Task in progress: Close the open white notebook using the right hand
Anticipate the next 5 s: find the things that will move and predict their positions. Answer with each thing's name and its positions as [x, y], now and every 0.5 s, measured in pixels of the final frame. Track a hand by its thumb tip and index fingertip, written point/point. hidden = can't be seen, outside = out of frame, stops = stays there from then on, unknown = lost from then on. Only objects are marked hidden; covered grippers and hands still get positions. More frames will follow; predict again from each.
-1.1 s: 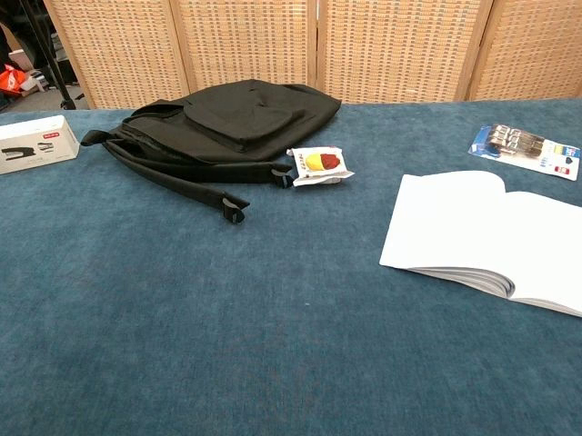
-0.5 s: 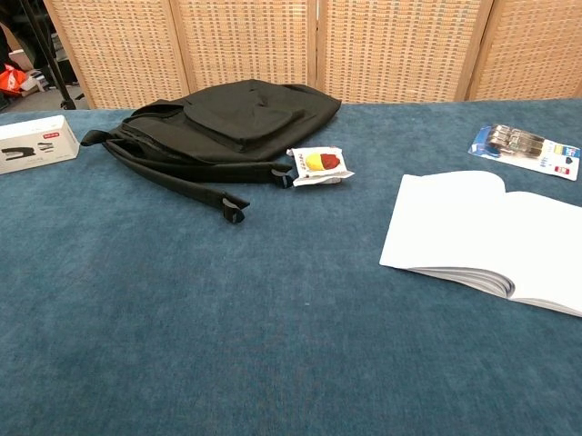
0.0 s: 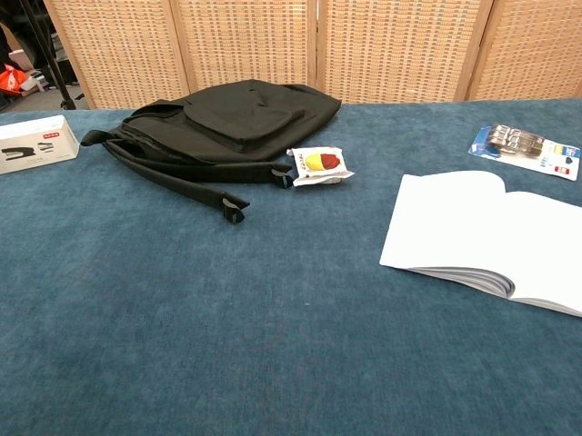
right robot hand: outside outside [562, 277]/[540, 152] [517, 280]/[501, 161] [483, 281]/[469, 166] [467, 277]/[456, 168] [459, 279]/[448, 174] [455, 283]/[445, 182] [453, 288]/[443, 192] [449, 287]/[441, 192] [449, 285]/[443, 191]

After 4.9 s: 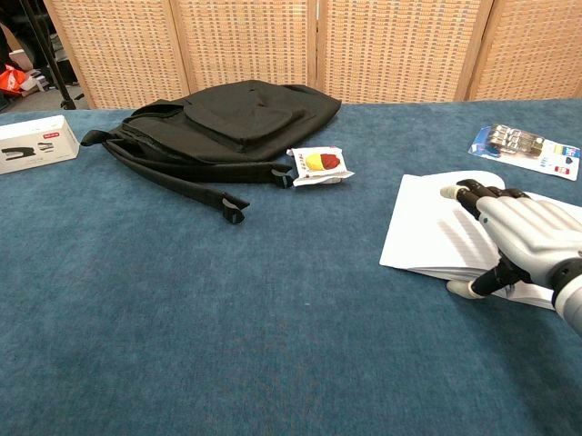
white notebook: [503, 241] [507, 234] [513, 221] [523, 211] [538, 202] [548, 201] [554, 196] [561, 198] [562, 219] [560, 225] [559, 234]
right robot hand: [448, 285]/[442, 192] [456, 270]/[448, 187] [468, 243]/[455, 181] [478, 227]/[465, 169] [498, 209]/[496, 149] [509, 202]/[521, 131] [530, 192]/[552, 118] [549, 181]/[578, 114] outside outside outside

